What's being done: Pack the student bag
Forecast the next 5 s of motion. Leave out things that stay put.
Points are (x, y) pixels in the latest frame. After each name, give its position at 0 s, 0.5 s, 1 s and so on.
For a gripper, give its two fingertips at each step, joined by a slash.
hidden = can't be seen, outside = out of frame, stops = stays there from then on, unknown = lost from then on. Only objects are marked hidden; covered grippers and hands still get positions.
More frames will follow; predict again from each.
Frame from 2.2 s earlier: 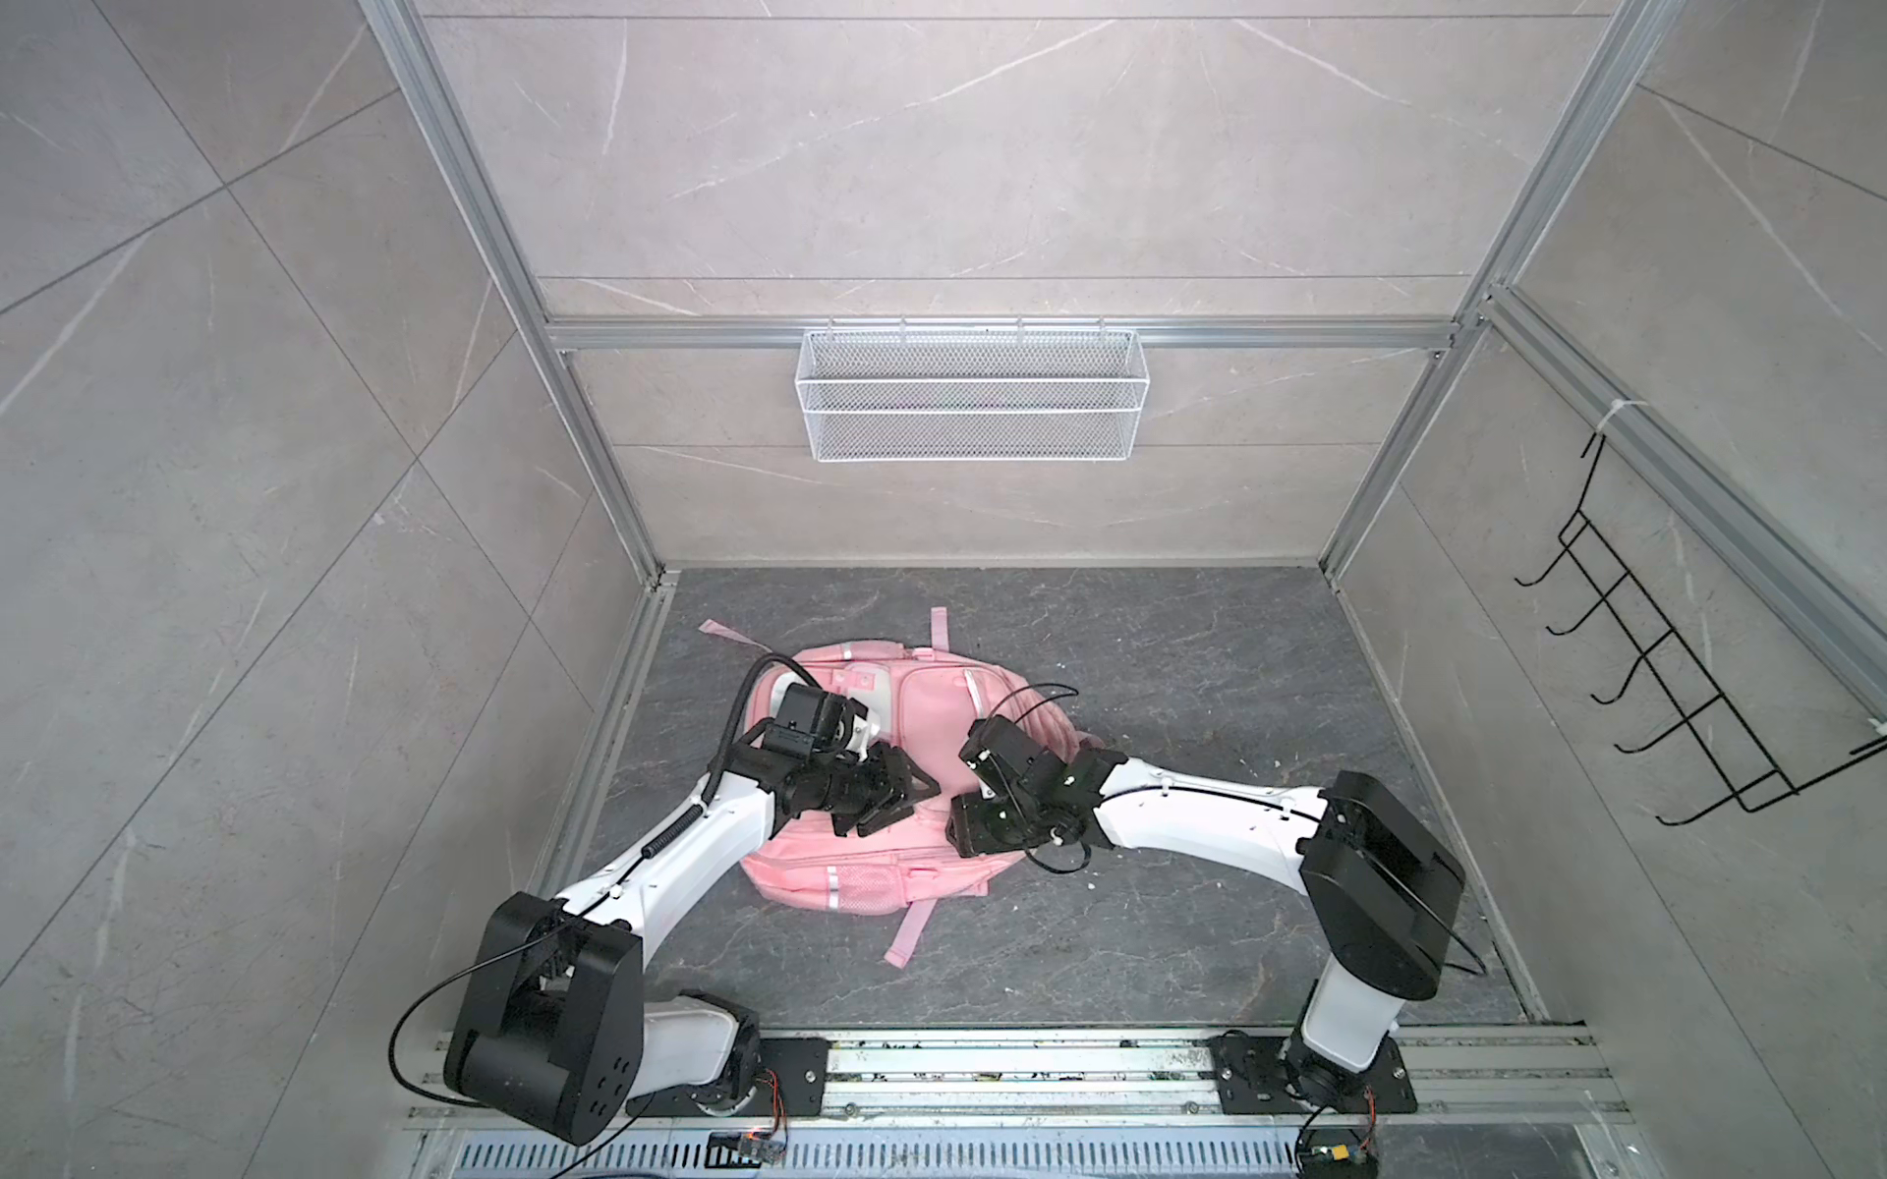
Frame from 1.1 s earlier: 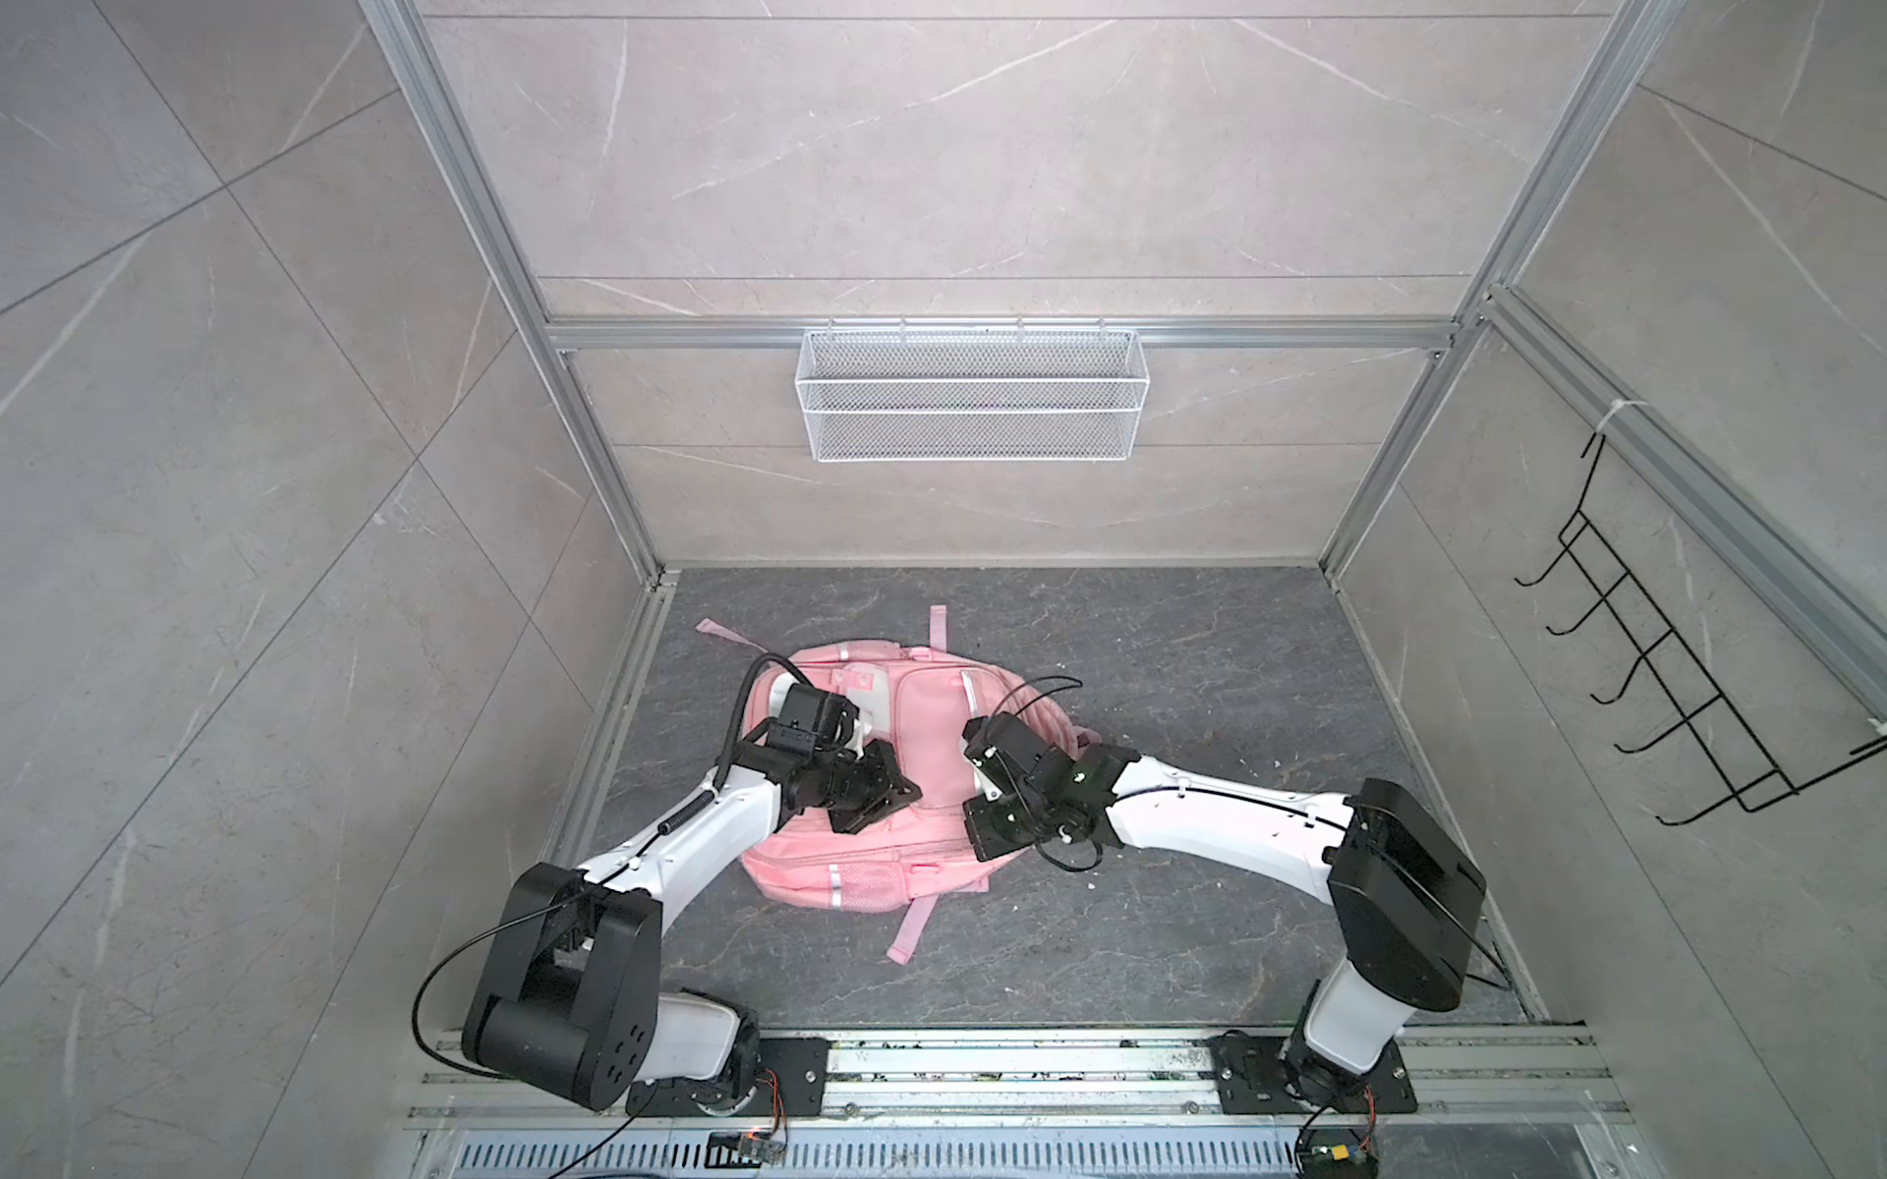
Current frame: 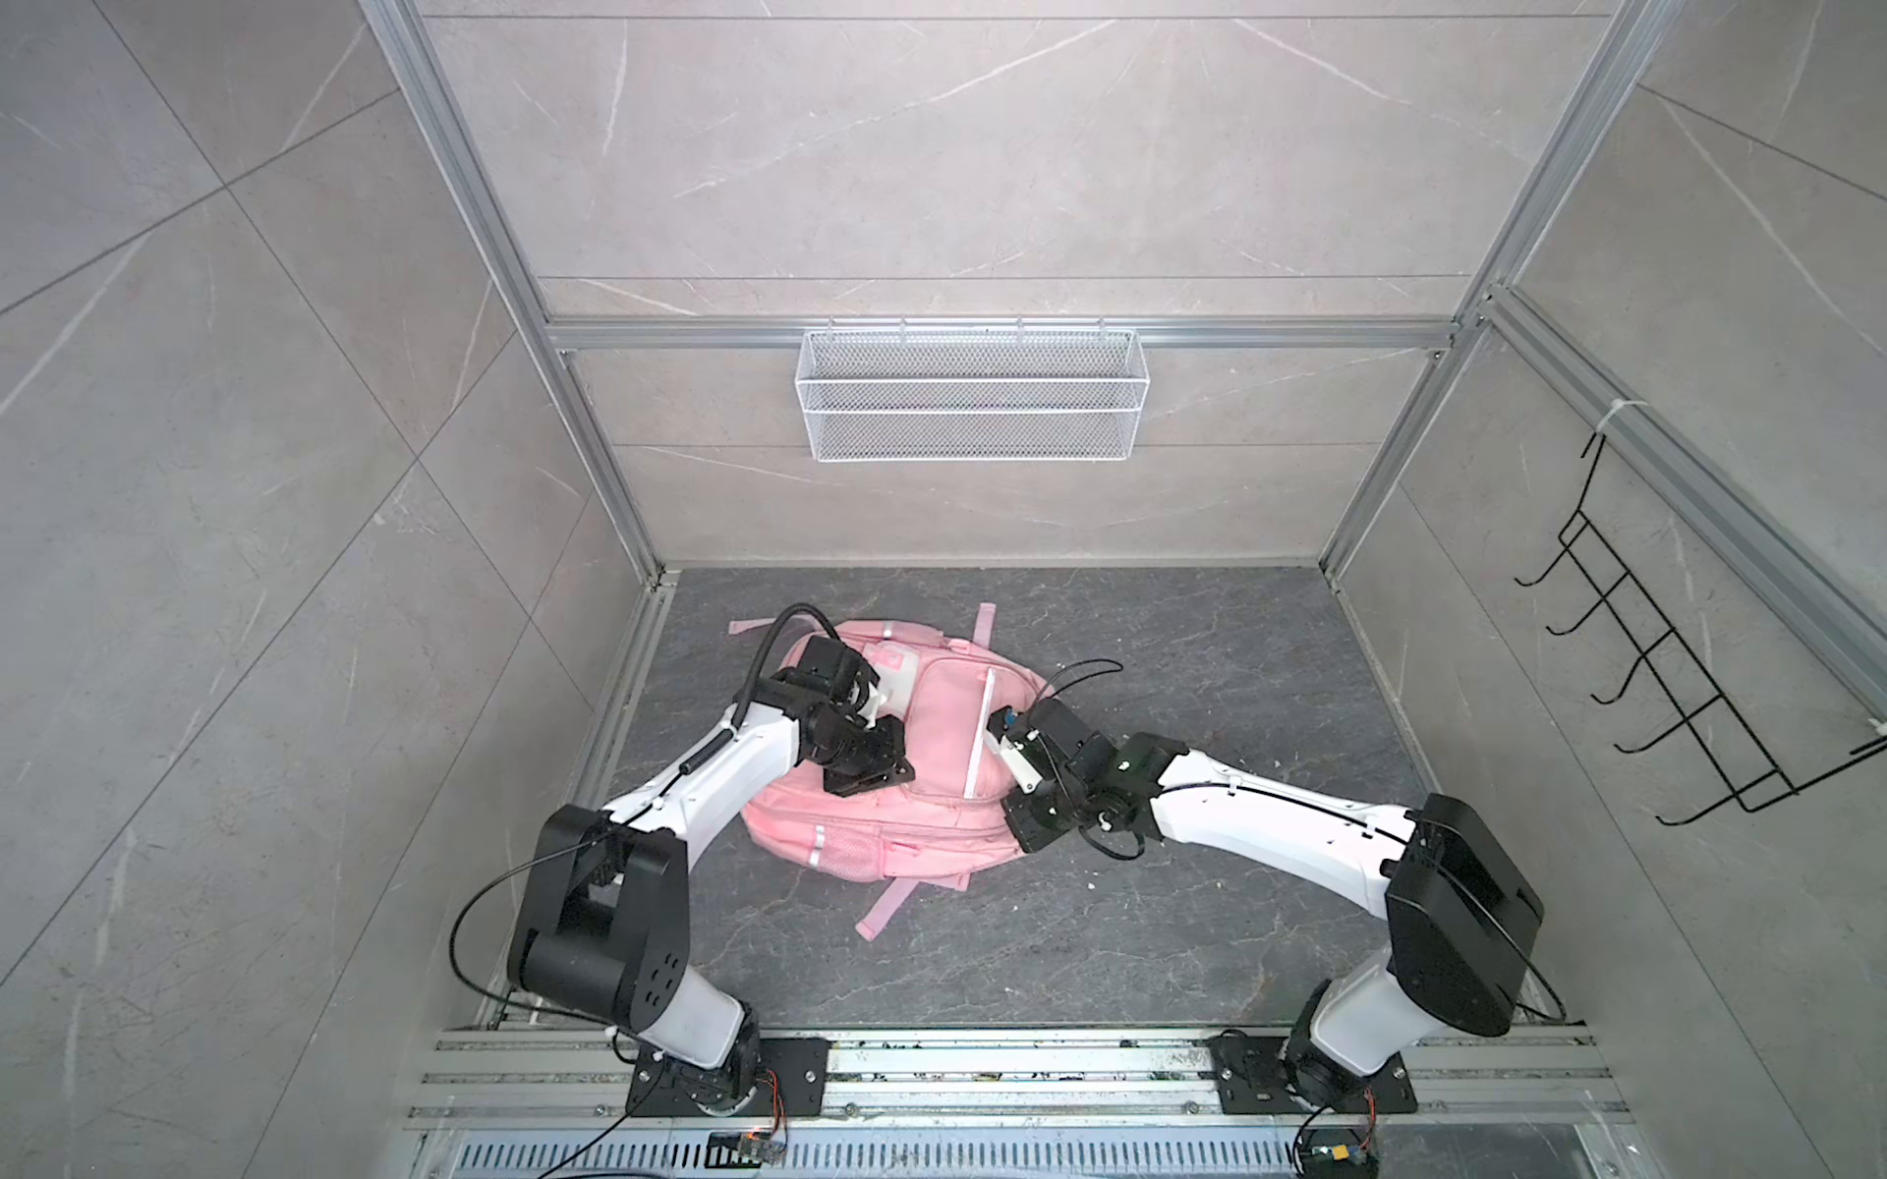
pink backpack: (899, 755) (933, 746) (958, 746) (961, 746) (961, 746) (954, 751) (943, 749) (937, 753) (932, 751) (922, 745) (915, 748)
left gripper: (914, 769)/(899, 781) (927, 767)/(907, 784) (939, 774)/(913, 797) (938, 780)/(919, 796) (933, 781)/(915, 796) (911, 778)/(894, 790) (876, 737)/(862, 749) (886, 783)/(872, 797) (881, 794)/(866, 809) (863, 777)/(848, 791) (848, 760)/(826, 779)
right gripper: (1008, 831)/(1026, 849) (996, 847)/(1014, 868) (981, 862)/(1001, 882) (976, 864)/(997, 884) (998, 851)/(1018, 875) (1009, 842)/(1030, 863) (983, 826)/(1004, 850) (961, 838)/(982, 862) (968, 827)/(989, 851) (982, 810)/(1004, 834) (952, 813)/(977, 837)

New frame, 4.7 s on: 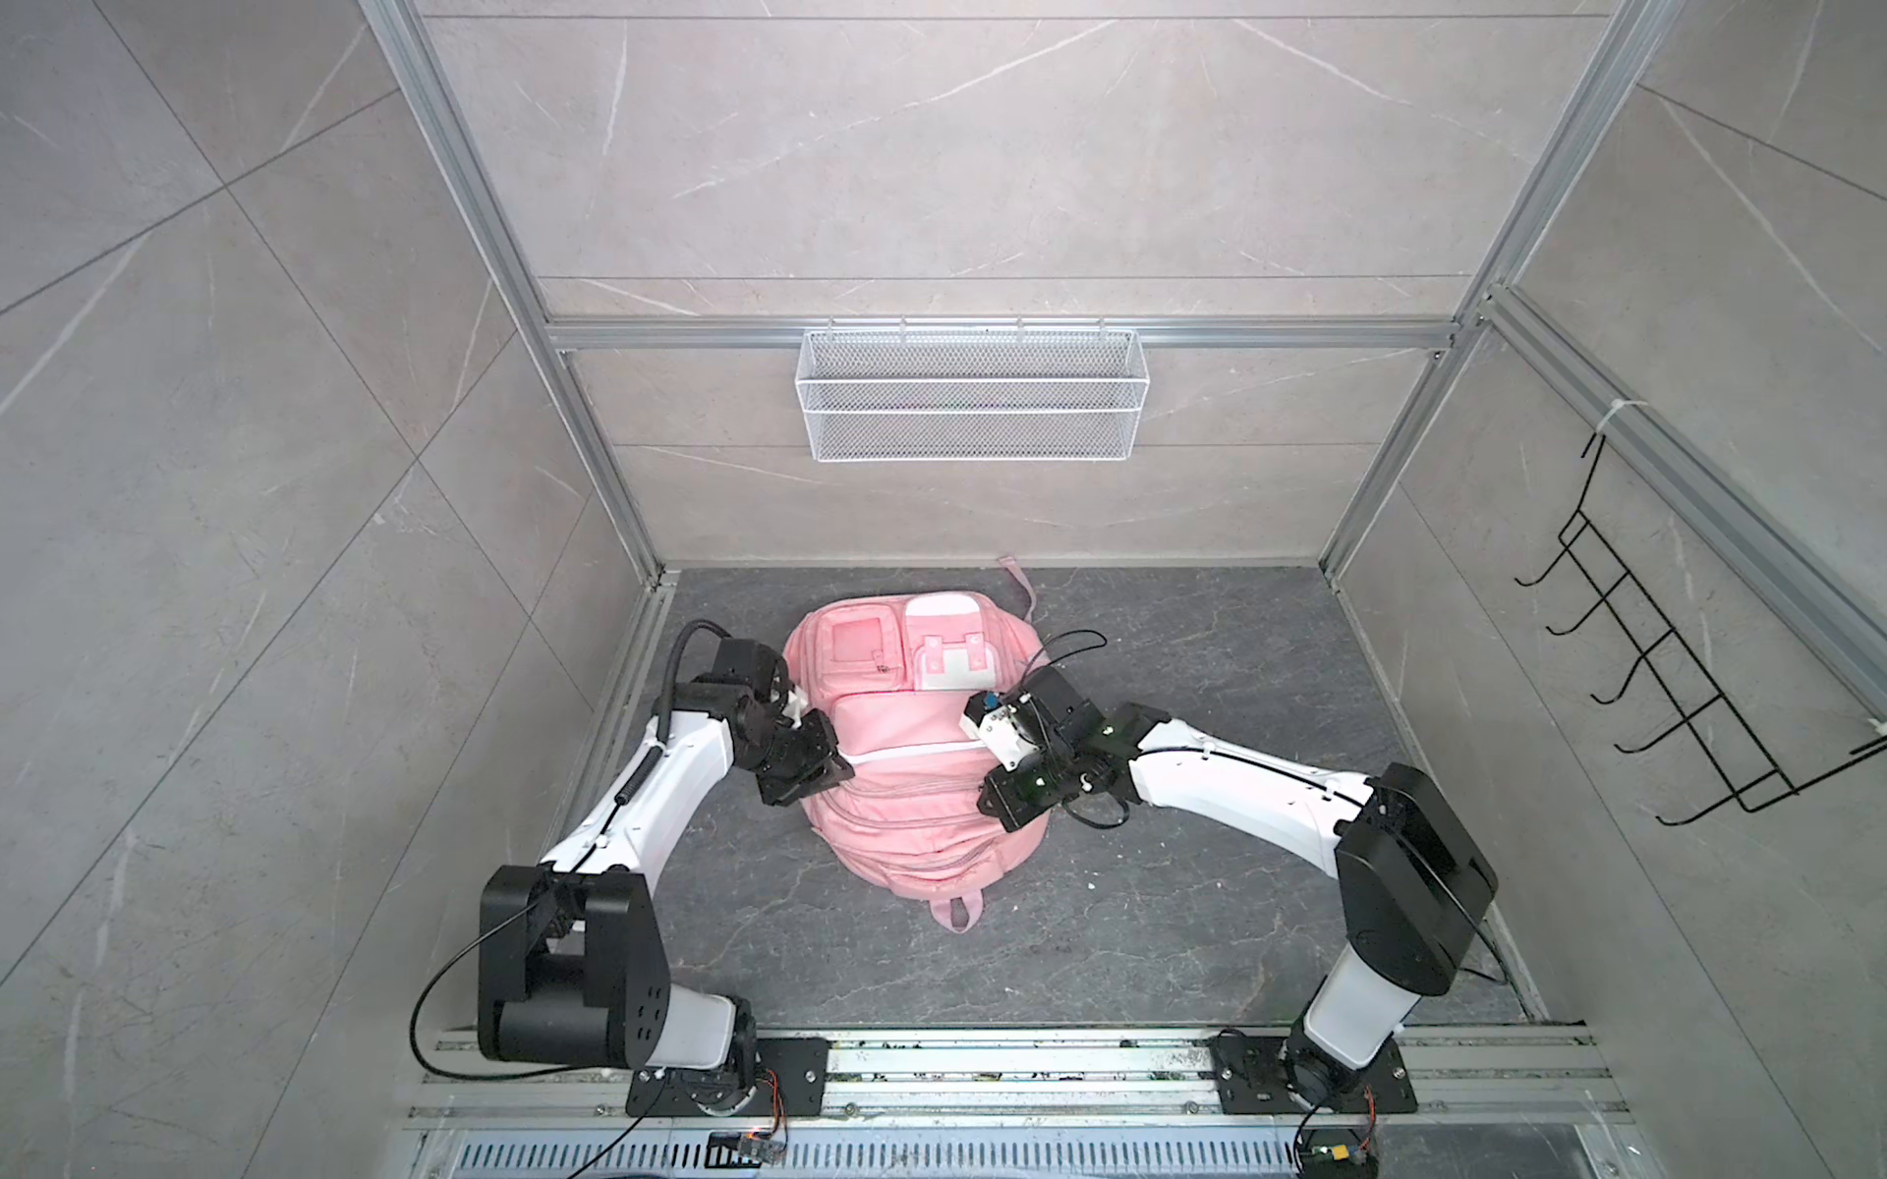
left gripper: (855, 769)/(840, 781) (843, 755)/(817, 778) (885, 766)/(855, 805) (885, 782)/(865, 805) (887, 786)/(871, 801) (891, 778)/(872, 797) (892, 778)/(871, 802) (862, 750)/(838, 776) (816, 707)/(787, 739) (872, 742)/(837, 771) (878, 743)/(847, 768)
right gripper: (982, 808)/(1005, 831) (932, 816)/(958, 840) (914, 822)/(943, 846) (920, 826)/(949, 850) (939, 813)/(969, 837) (968, 785)/(998, 808) (973, 775)/(1003, 796) (1009, 744)/(1035, 765) (1064, 702)/(1085, 722) (1074, 696)/(1095, 718) (1087, 687)/(1106, 710)

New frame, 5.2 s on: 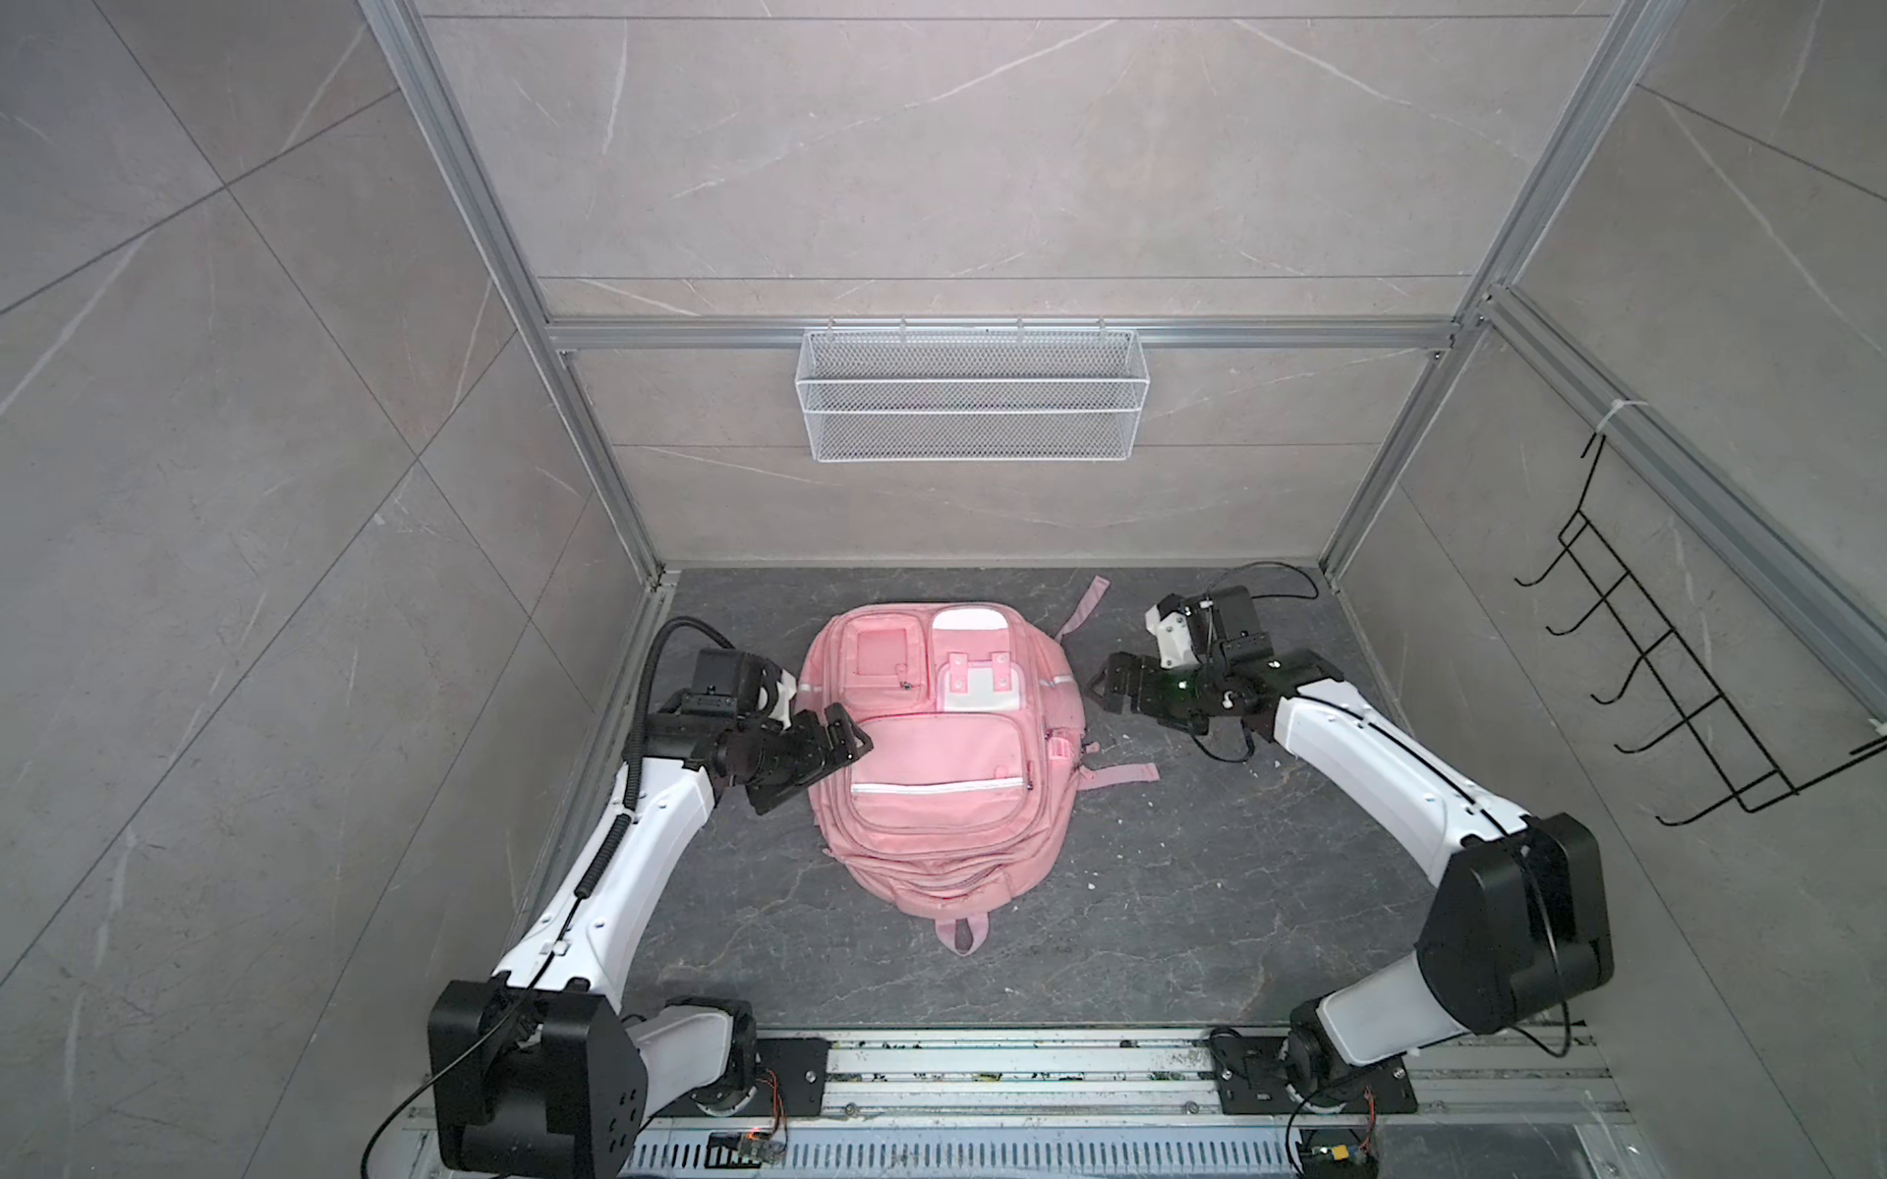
left gripper: (870, 737)/(840, 763) (805, 752)/(802, 775) (769, 790)/(772, 821) (783, 798)/(786, 835) (788, 774)/(789, 806) (792, 750)/(792, 778) stops
right gripper: (1091, 684)/(1109, 707) (1212, 684)/(1209, 722) (1263, 712)/(1251, 745) (1242, 726)/(1232, 759) (1230, 722)/(1223, 756) (1217, 717)/(1214, 752) (1201, 726)/(1198, 763) stops

